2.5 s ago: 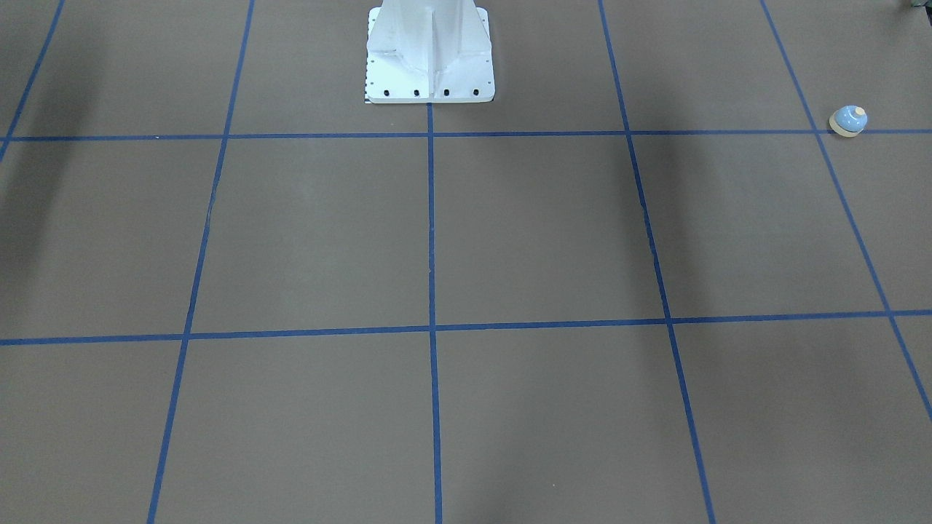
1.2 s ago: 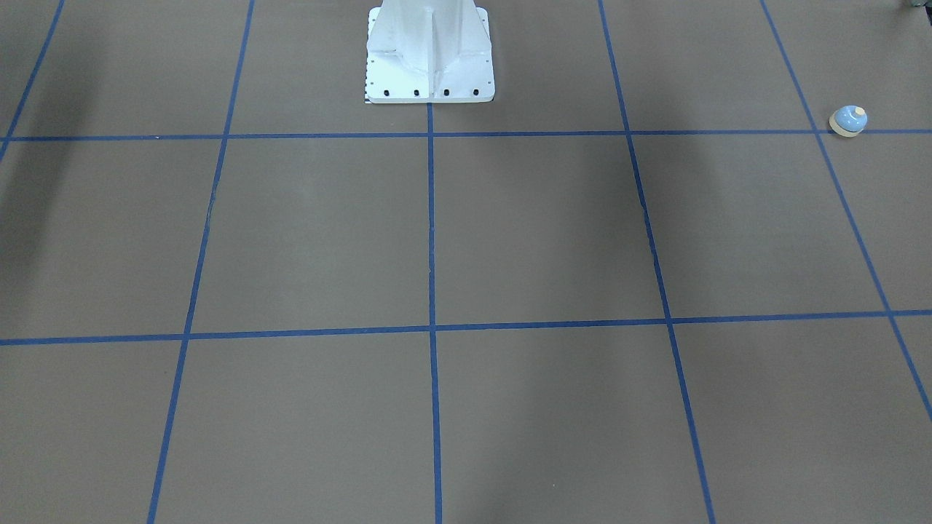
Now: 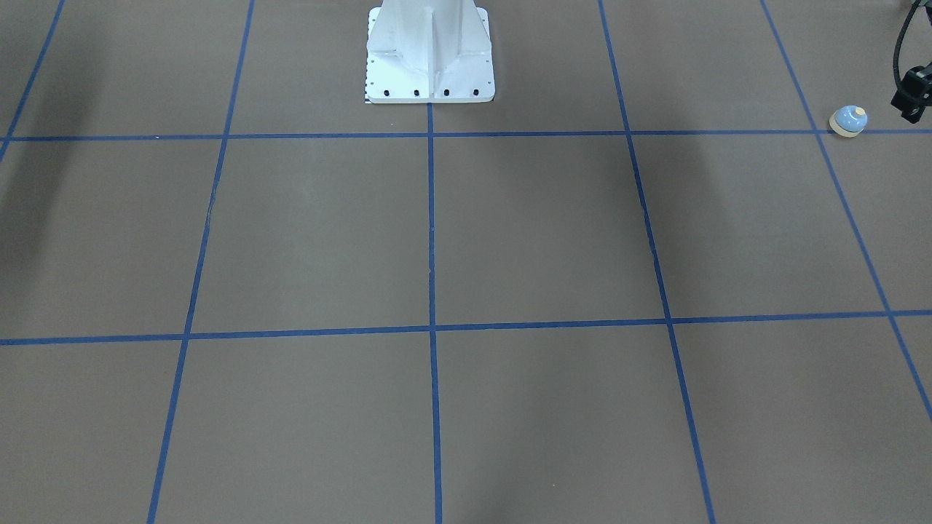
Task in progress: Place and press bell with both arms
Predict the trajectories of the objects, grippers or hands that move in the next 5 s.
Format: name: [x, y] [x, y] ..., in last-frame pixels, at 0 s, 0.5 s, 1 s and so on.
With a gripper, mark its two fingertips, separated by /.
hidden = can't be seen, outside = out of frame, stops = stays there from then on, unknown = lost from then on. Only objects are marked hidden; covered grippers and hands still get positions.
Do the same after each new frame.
robot's left gripper: outside/[909, 119] [903, 76]/[874, 126] [873, 62]/[867, 112] [843, 71]/[852, 114] [832, 86]/[847, 126] [835, 96]/[849, 133] [842, 96]/[857, 133] [848, 99]/[864, 135] [850, 98]/[866, 134] [849, 98]/[866, 132] [852, 99]/[864, 123]

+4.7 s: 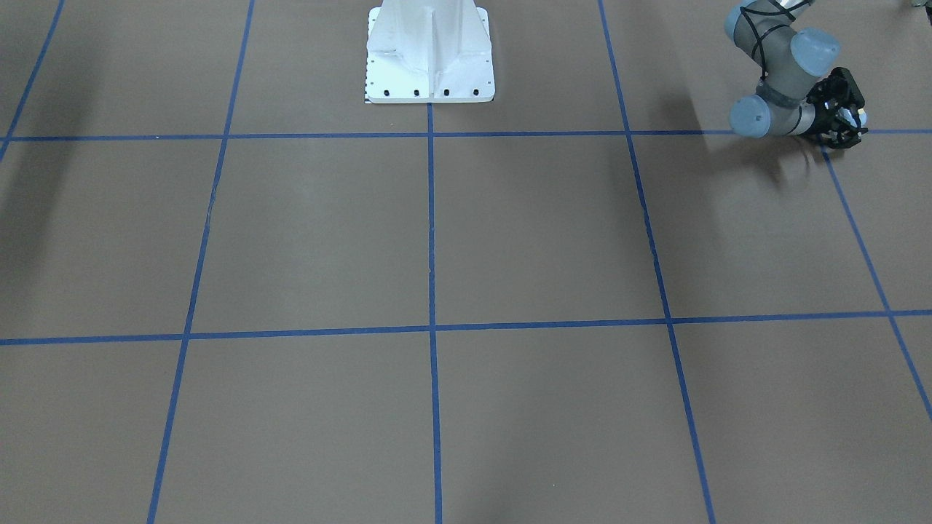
light blue bell: [848, 121] [867, 96] [887, 71] [905, 83] [892, 131] [864, 193] [819, 248] [691, 278] [563, 308] [476, 308] [440, 302]
robot's left gripper: [848, 98]/[864, 131] [859, 94]/[871, 118] [894, 57]/[902, 84] [911, 58]/[910, 89] outside/[921, 145] [923, 171]/[899, 204] [842, 253]/[805, 279] [704, 294]/[658, 300] [567, 334]/[526, 328] [495, 324]/[457, 314] [446, 320]/[410, 310]

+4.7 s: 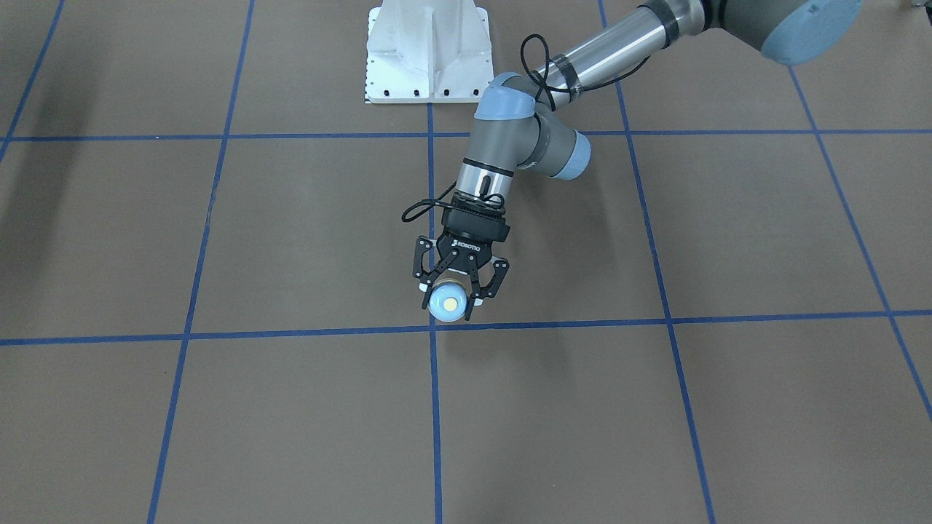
light blue bell: [447, 301] [435, 303] [424, 305] [418, 304] stops
robot's left gripper: [465, 319]/[428, 309] [443, 323]/[407, 313] [435, 324]/[400, 315] [433, 321]/[398, 311] [435, 321]/[400, 312] [441, 317]/[391, 304] [433, 326]/[379, 308] [469, 360]/[410, 343] [552, 380]/[491, 372] [700, 359]/[636, 354] [820, 342]/[752, 334]
robot's right gripper: outside outside outside outside outside outside outside outside outside [188, 288]/[124, 289] [282, 312]/[229, 312]

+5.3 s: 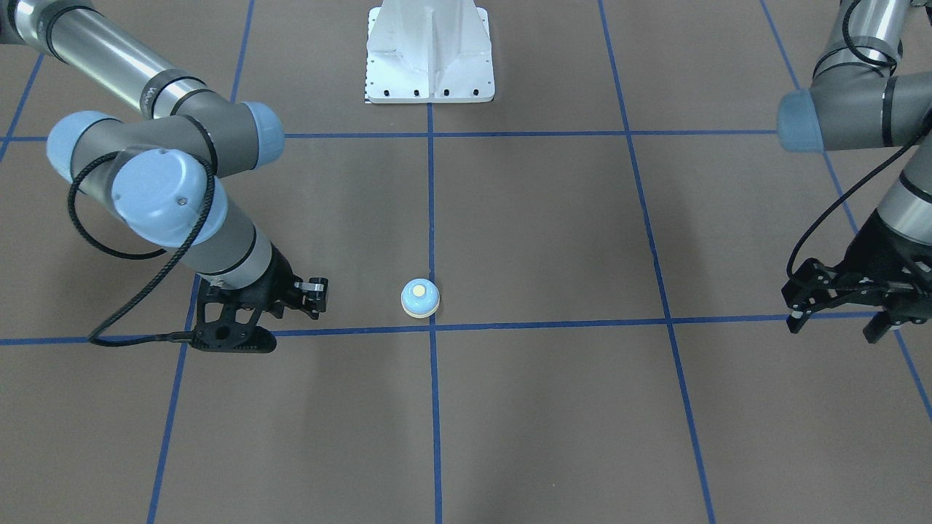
robot's left gripper: [865, 338]/[794, 328] [923, 330]/[847, 317] outside/[866, 311] outside/[867, 310] outside/[867, 310] outside/[867, 310] outside/[867, 310] outside/[867, 308] outside/[901, 279] outside outside
robot's right gripper: [318, 313]/[284, 312] [369, 293]/[369, 293] [413, 292]/[413, 292] [414, 294]/[414, 294] [417, 295]/[417, 295] [418, 296]/[418, 296] [421, 295]/[421, 295] [418, 293]/[412, 293] [319, 290]/[261, 293] [124, 280]/[55, 294] outside

